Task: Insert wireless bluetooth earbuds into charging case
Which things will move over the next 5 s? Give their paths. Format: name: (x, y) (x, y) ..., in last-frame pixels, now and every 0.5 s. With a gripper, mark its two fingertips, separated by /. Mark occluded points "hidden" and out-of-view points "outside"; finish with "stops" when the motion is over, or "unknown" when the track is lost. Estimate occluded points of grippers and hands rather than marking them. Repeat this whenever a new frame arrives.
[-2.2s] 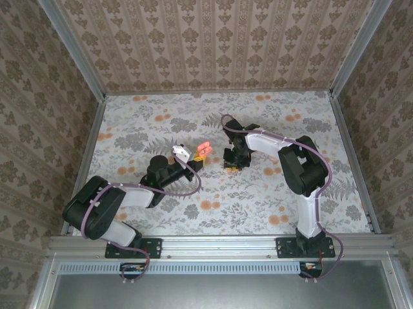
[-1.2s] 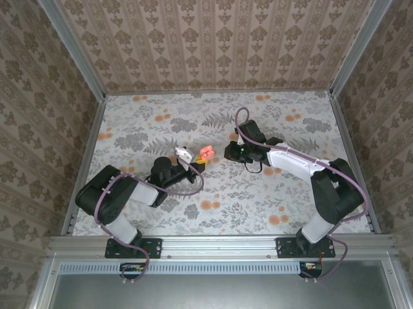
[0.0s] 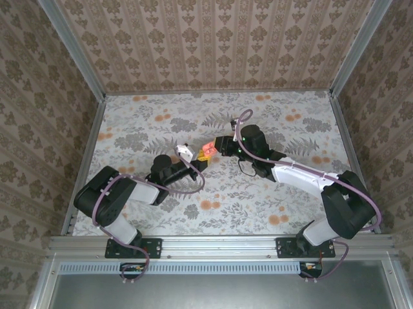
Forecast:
robot's right gripper: (215, 139)/(217, 139) (215, 140)/(218, 140) (215, 142)/(218, 142) (212, 143)/(217, 142) (212, 142)/(217, 141) (211, 142)/(217, 141) (211, 142)/(217, 141) (209, 141)/(218, 140) (213, 138)/(220, 137) (219, 143)/(223, 143) (218, 149)/(220, 149)

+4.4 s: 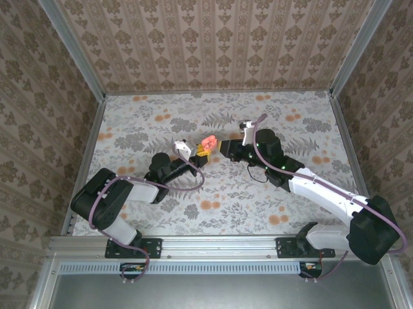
robot's right gripper: (219, 143)/(223, 142) (218, 149)/(220, 148) (216, 145)/(219, 145) (213, 144)/(216, 144) (210, 143)/(214, 142) (220, 137)/(225, 137) (217, 141)/(220, 143) (216, 141)/(219, 142) (215, 141)/(217, 142) stops

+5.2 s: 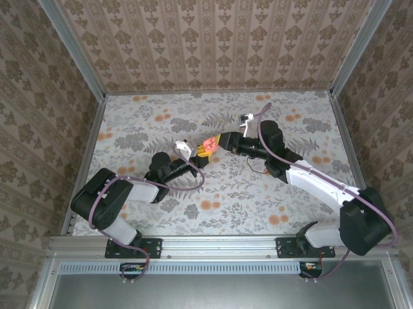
pink earbud charging case: (210, 144) (216, 149) (217, 151) (217, 152) (217, 153) (217, 154) (217, 153) (215, 151) (215, 151) (218, 153) (218, 153)
small pink earbud: (214, 145) (221, 150) (222, 152) (222, 154) (222, 154) hidden hidden hidden hidden hidden hidden
robot's left gripper: (211, 150)/(212, 152) (215, 154)/(216, 157) (215, 155)/(215, 158) (215, 157)/(216, 160) (215, 157)/(216, 160) (215, 156)/(216, 159) (215, 155)/(216, 159) (214, 154)/(214, 157) (213, 152)/(213, 155) (216, 155)/(216, 158) (216, 155)/(216, 159)
robot's right gripper: (215, 138)/(218, 139) (231, 136)/(239, 133) (233, 154)/(241, 134) (223, 165)/(225, 145) (219, 165)/(219, 148) (231, 165)/(232, 149) (227, 166)/(227, 151) (224, 162)/(223, 148) (222, 158)/(223, 146) (222, 162)/(222, 146) (217, 159)/(216, 152)

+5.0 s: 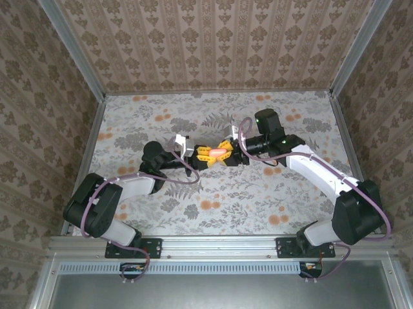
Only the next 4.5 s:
pink earbud charging case: (218, 153) (221, 156) (222, 159) (223, 163) (225, 165) (228, 166) stops
robot's left gripper: (216, 155)/(216, 159) (217, 157)/(217, 160) (206, 148)/(211, 162) (182, 139)/(198, 149) (139, 135)/(161, 136) (127, 141)/(149, 139) (122, 146)/(144, 143) (121, 152)/(143, 149) (124, 150)/(146, 149) (121, 142)/(144, 140)
robot's right gripper: (217, 159)/(216, 152) (219, 159)/(219, 154) (225, 164)/(225, 161) (224, 166)/(225, 164) (224, 167)/(227, 166) (230, 164)/(237, 162) (261, 133)/(273, 131) (286, 146)/(303, 146) (287, 142)/(309, 144) (276, 143)/(298, 142)

